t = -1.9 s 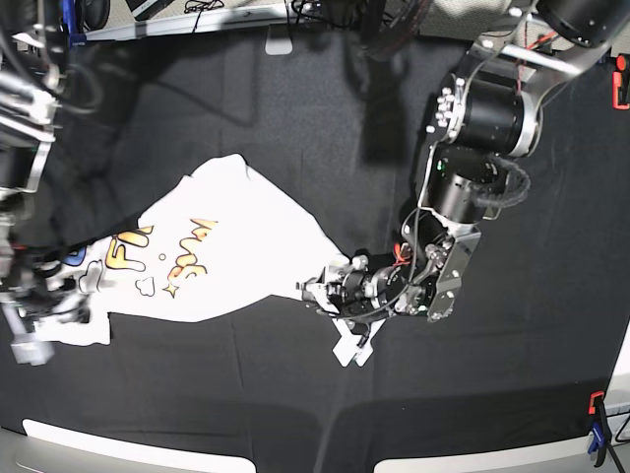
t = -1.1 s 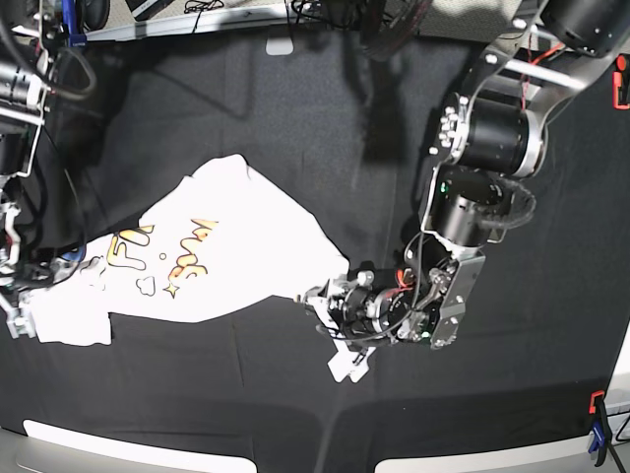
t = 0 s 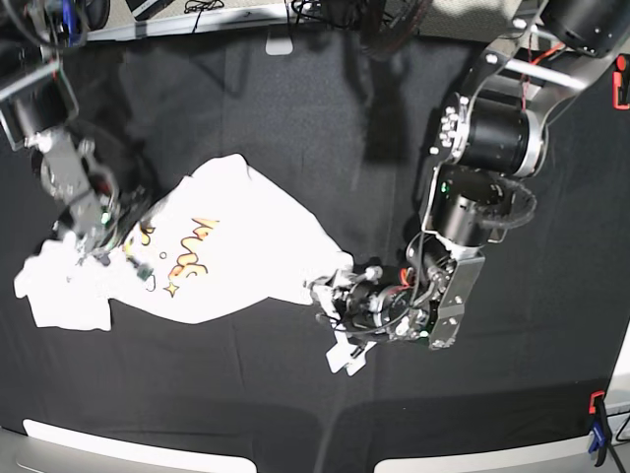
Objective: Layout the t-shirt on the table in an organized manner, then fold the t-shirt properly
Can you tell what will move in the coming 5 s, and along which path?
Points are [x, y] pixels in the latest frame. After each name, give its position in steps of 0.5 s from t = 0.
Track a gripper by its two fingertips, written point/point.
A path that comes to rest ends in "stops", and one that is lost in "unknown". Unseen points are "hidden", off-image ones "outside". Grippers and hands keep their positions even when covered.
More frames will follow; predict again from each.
white printed t-shirt: [196, 253] [194, 240] [198, 237] [198, 237] [198, 237] [198, 237] [198, 237] [198, 237] [198, 237] [203, 238] [252, 204]
robot's left gripper: [326, 287]/[325, 287] [328, 283]/[327, 282] [327, 283]/[326, 283] [319, 287]/[318, 287] [320, 287]/[319, 287] [319, 287]/[318, 287] [319, 287]/[318, 287] [319, 287]/[318, 287] [310, 288]/[310, 287] [330, 290]/[329, 289] [384, 274]/[383, 273]
robot's right gripper: [144, 230]/[143, 230] [171, 218]/[170, 218] [48, 283]/[47, 283] [14, 202]/[5, 197] [37, 228]/[22, 222] [38, 228]/[22, 222] [25, 235]/[10, 229] [37, 237]/[26, 233] [45, 235]/[45, 234] [55, 206]/[55, 207] [86, 172]/[86, 172]

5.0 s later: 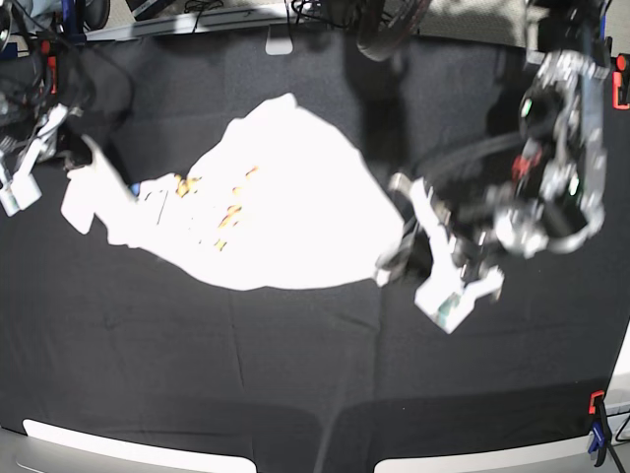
white printed t-shirt: [256, 201] [272, 163] [261, 153] [259, 203] [254, 262] [248, 320] [228, 355] [201, 380] [179, 409] [169, 419] [328, 350]
robot's left gripper: [386, 267]/[385, 266] [409, 167]/[408, 166] [458, 175]/[457, 174] [538, 303]/[537, 302] [585, 436]/[584, 436] outside outside outside outside outside outside
robot's right gripper: [88, 168]/[87, 168] [70, 132]/[70, 132] outside outside outside outside outside outside outside stops

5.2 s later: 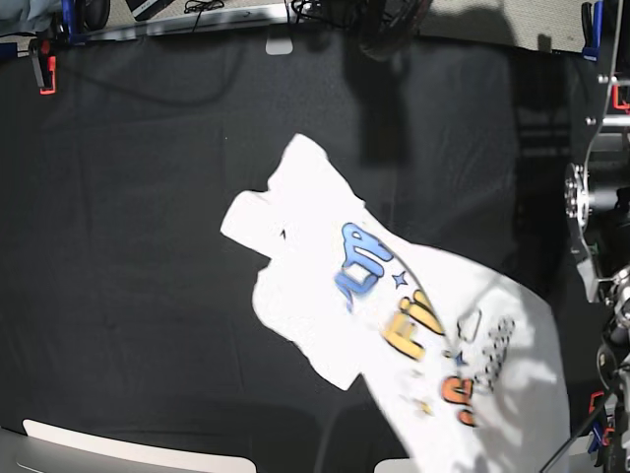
white printed t-shirt: [408, 315] [389, 310] [364, 296] [360, 293] [362, 293] [360, 292] stops
robot's right gripper: outside outside outside outside outside outside outside outside outside [91, 279]/[91, 279] [238, 312]/[212, 319]

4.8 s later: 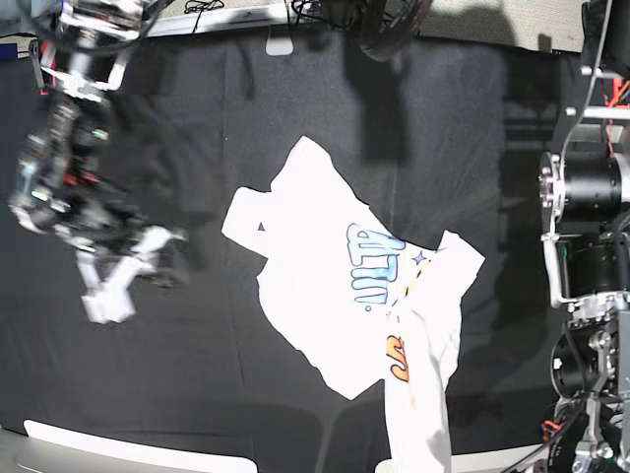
white printed t-shirt: [355, 291] [355, 291] [355, 291] [355, 291] [355, 291] [355, 291] [355, 291] [354, 291] [336, 303] [276, 296] [225, 295]
robot's left gripper: outside outside outside outside outside outside outside outside outside outside [453, 453]/[452, 453]
robot's right gripper: [187, 284]/[183, 285] [273, 308]/[248, 312] [280, 286]/[256, 285] [273, 303]/[271, 303] [271, 294]/[266, 294] [286, 293]/[258, 295] [307, 284]/[291, 285] [288, 289]/[286, 290] [207, 364]/[205, 365] [82, 364]/[80, 364] [31, 372]/[29, 372]

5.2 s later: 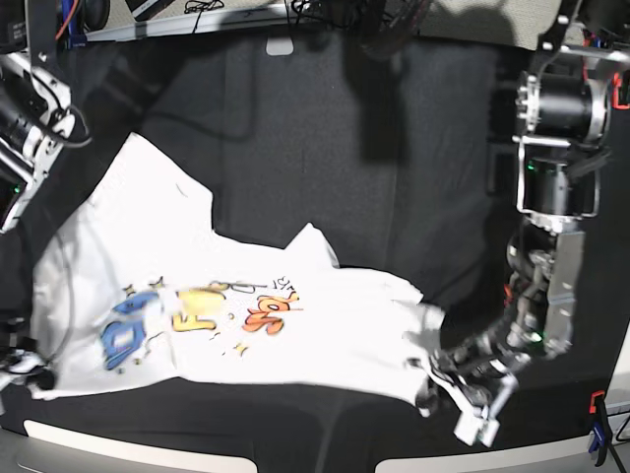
white printed t-shirt: [212, 301] [230, 333] [245, 358] [247, 352] [250, 345] stops
robot's left gripper: [430, 404]/[429, 404] [446, 469]/[445, 469] [447, 453]/[446, 453] outside [360, 422]/[342, 413] [332, 310]/[320, 298] [348, 288]/[341, 275] [375, 315]/[368, 303] [387, 304]/[382, 296] [360, 355]/[360, 355] [382, 336]/[369, 314]
robot's right gripper: [52, 387]/[51, 387] [60, 448]/[58, 448] [89, 417]/[63, 413] [101, 410]/[76, 404] [83, 326]/[60, 323] [82, 256]/[58, 262] [81, 256]/[57, 262] [85, 259]/[60, 265] stops

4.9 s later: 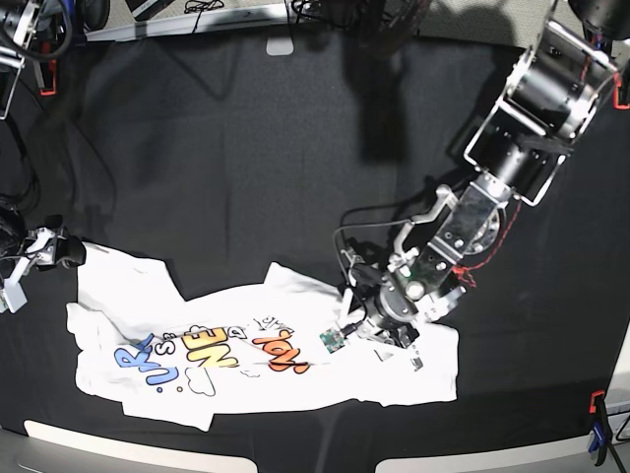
robot's left gripper: [375, 338]/[361, 316] [402, 309]/[390, 292] [402, 302]/[401, 302] [379, 342]/[378, 341] [422, 368]/[421, 368] [422, 424]/[418, 419] [457, 380]/[449, 372] [438, 361]/[431, 348] [456, 376]/[448, 363] [460, 380]/[453, 367] [450, 382]/[444, 369]
robot's right gripper: [87, 263]/[63, 268] [87, 263]/[63, 269] [87, 264]/[63, 270] [87, 264]/[64, 269] [108, 262]/[84, 267] [121, 261]/[97, 266] [121, 261]/[97, 266] [121, 261]/[97, 266] [123, 257]/[100, 262] [125, 251]/[102, 256] [125, 251]/[102, 256]

